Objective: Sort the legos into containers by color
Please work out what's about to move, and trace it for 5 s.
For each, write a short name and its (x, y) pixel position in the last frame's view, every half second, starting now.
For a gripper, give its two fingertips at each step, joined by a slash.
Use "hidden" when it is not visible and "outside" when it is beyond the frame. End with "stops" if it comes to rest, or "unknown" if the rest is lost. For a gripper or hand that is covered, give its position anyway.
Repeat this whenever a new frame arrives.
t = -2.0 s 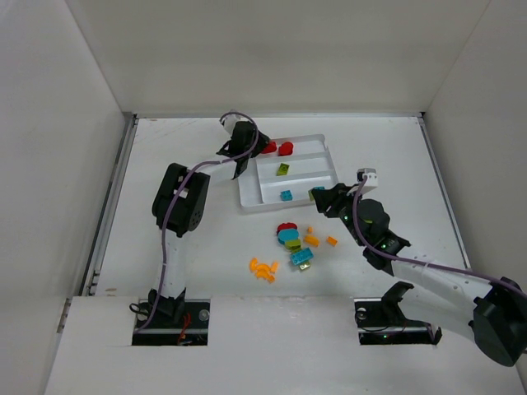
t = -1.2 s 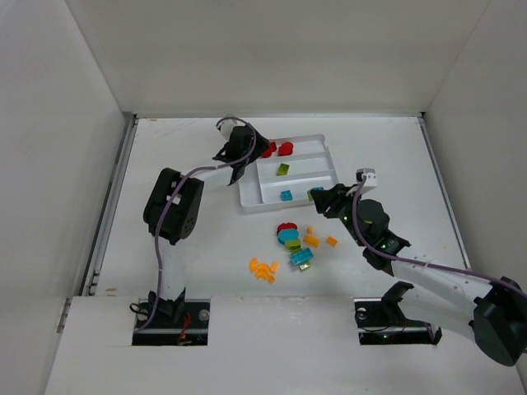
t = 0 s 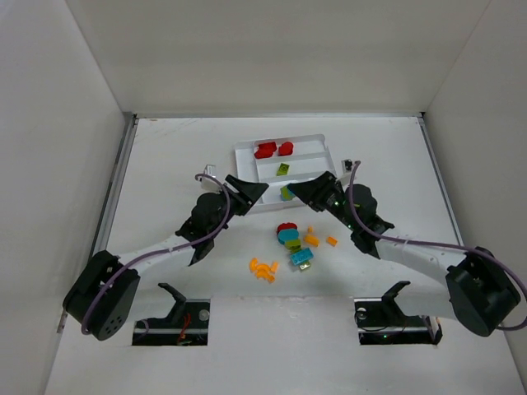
small lime green brick: (286, 192) (272, 187) (266, 181) (264, 181) (268, 186) (257, 178) (262, 173) (268, 168) hidden hidden hidden
small teal brick: (291, 191) (277, 185) (272, 181) (270, 182) (281, 187) (301, 179) hidden (298, 191) stops
robot's left gripper: (260, 191)/(267, 184) (265, 190)/(268, 183) (265, 188)/(266, 182) (264, 185)/(266, 181) (268, 189)/(270, 185) (255, 186)/(257, 181) (260, 175)/(266, 171) (265, 173)/(272, 170) (270, 169)/(278, 167) (268, 168)/(277, 167) (265, 170)/(278, 168)
robot's right gripper: (289, 186)/(293, 189) (274, 179)/(277, 183) (270, 175)/(270, 181) (268, 176)/(267, 182) (277, 181)/(277, 186) (300, 181)/(304, 185) (297, 174)/(304, 177) (294, 181)/(306, 185) (307, 180)/(310, 181) (295, 191)/(308, 192) (284, 226)/(304, 223)

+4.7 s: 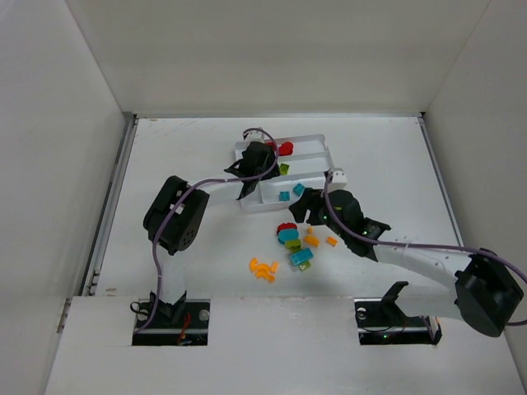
long lime green brick: (301, 259) (301, 259) (301, 259) hidden hidden hidden (287, 211) (283, 206) (279, 202) (273, 196) (265, 189)
long teal brick: (301, 256) (301, 256) (301, 256) (301, 256) hidden hidden hidden hidden hidden hidden (316, 186)
robot's left gripper: (265, 169)/(278, 167) (264, 176)/(277, 174) (253, 209)/(266, 207) (250, 215)/(262, 212) (249, 217)/(261, 214) (257, 215)/(268, 213) (276, 222)/(290, 224) (279, 215)/(289, 217) (282, 214)/(288, 216) (273, 205)/(279, 206) (262, 199)/(268, 199)
robot's right gripper: (290, 206)/(307, 206) (281, 240)/(302, 234) (285, 243)/(309, 237) (290, 261)/(313, 253) (292, 260)/(310, 253) (295, 224)/(313, 222) (284, 209)/(300, 211) (279, 203)/(293, 207) (285, 201)/(298, 205) (303, 191)/(317, 197) (309, 179)/(327, 184)

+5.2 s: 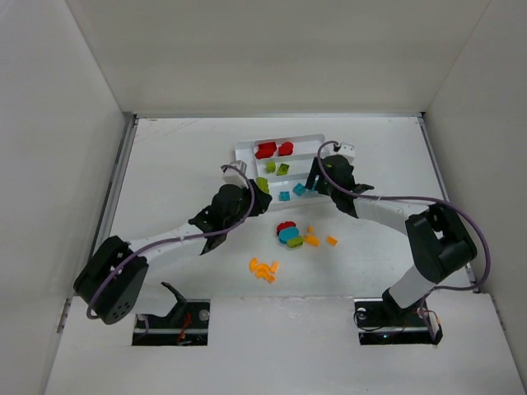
long lime green brick: (263, 186) (280, 167) (290, 163) (298, 164) (305, 165) stops
oval teal brick: (289, 235) (289, 235) (289, 235) (289, 235) (289, 235) (289, 235) (289, 235) (289, 235) (290, 234) (285, 229) (281, 227)
scalloped red brick: (286, 227) (286, 227) (286, 227) (286, 227) (286, 227) (286, 227) (286, 227) (286, 227) (286, 226) (283, 220) (281, 217)
robot's left gripper: (263, 196)/(270, 196) (278, 179)/(284, 179) (294, 172)/(300, 171) (294, 174)/(301, 173) (287, 169)/(295, 167) (270, 176)/(280, 175) (257, 217)/(269, 216) (254, 221)/(267, 219) (257, 225)/(273, 221) (269, 227)/(283, 220) (277, 225)/(284, 221)
robot's right gripper: (309, 178)/(329, 183) (316, 171)/(336, 176) (322, 183)/(340, 189) (321, 180)/(339, 186) (322, 180)/(339, 186) (294, 209)/(305, 208) (287, 248)/(308, 244) (284, 247)/(303, 241) (289, 242)/(302, 238) (284, 236)/(297, 232) (280, 236)/(293, 231)

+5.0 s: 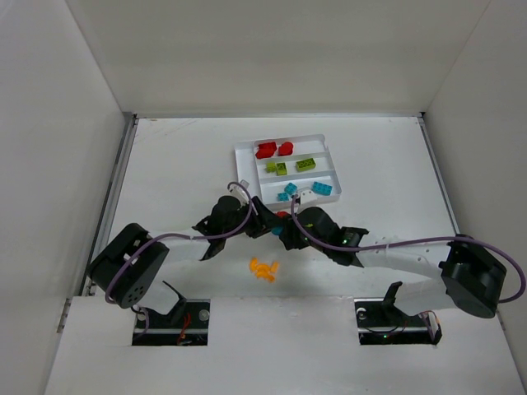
rounded lime green brick: hidden hidden (289, 221) hidden hidden (321, 164) stops
oval teal brick: (281, 227) (274, 221) (260, 210) (259, 220) (260, 231) (266, 235) (272, 231) (275, 227) stops
scalloped red brick: (281, 216) (273, 211) (257, 200) (256, 210) (258, 221) (264, 224) (270, 220) (272, 215) stops
robot's left gripper: (278, 225)/(284, 221) (272, 217)/(276, 214) (254, 208)/(259, 204) (252, 219)/(257, 216) (254, 227)/(259, 226) (260, 230)/(265, 229) (268, 226)/(272, 226) (272, 220)/(274, 220) stops
robot's right gripper: (280, 236)/(293, 231) (276, 232)/(288, 227) (283, 220)/(296, 217) (305, 160)/(318, 162) (316, 154)/(332, 156) (310, 161)/(328, 164) (274, 208)/(287, 205) (273, 216)/(278, 212) stops

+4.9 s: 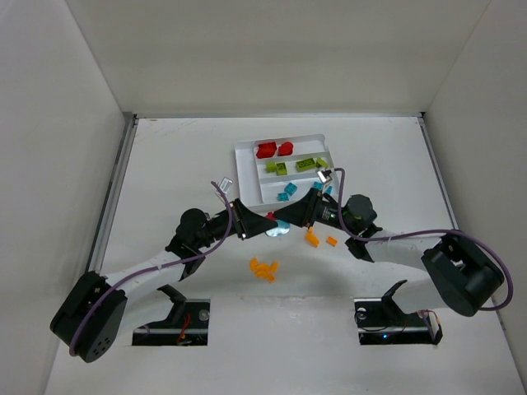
oval teal brick: (278, 227) (278, 228) (279, 224) (281, 226) (279, 222) (276, 212) (272, 202) (276, 193) hidden (273, 183) (273, 183)
scalloped red brick: (274, 216) (276, 216) (275, 213) (281, 200) (290, 181) (297, 164) (304, 146) stops
robot's left gripper: (275, 222)/(277, 222) (274, 223)/(277, 223) (275, 224)/(278, 224) (278, 228)/(281, 228) (272, 226)/(276, 225) (266, 221)/(271, 219) (266, 207)/(272, 206) (270, 195)/(279, 195) (269, 194)/(281, 194) (259, 184)/(277, 183) (253, 218)/(262, 219)
robot's right gripper: (274, 213)/(275, 212) (275, 213)/(276, 212) (276, 208)/(278, 207) (281, 201)/(283, 201) (300, 149)/(306, 152) (307, 138)/(314, 142) (301, 136)/(314, 144) (317, 139)/(323, 143) (305, 186)/(314, 188) (308, 225)/(317, 225) (308, 241)/(323, 240)

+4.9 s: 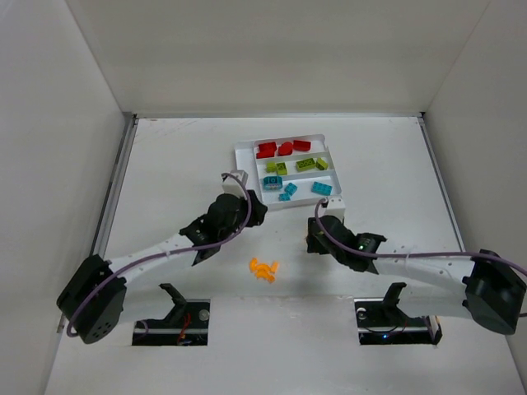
orange arch piece: (312, 239) (310, 237) (296, 215) (260, 193) (248, 186) stops
robot's left gripper: (256, 206)/(266, 207) (244, 239)/(254, 240) (236, 245)/(248, 245) (232, 248)/(242, 247) (241, 261)/(252, 262) (248, 260)/(258, 261) (252, 258)/(259, 259) (249, 253)/(255, 254) (244, 243)/(249, 243) (251, 215)/(256, 215) (251, 196)/(255, 195)
robot's right gripper: (307, 239)/(323, 238) (311, 238)/(320, 237) (292, 213)/(294, 213) (249, 179)/(252, 179) (277, 192)/(282, 192) (296, 223)/(303, 222) (291, 226)/(303, 224) (314, 229)/(332, 231) (321, 229)/(337, 234) (313, 234)/(327, 239) (312, 241)/(318, 242)

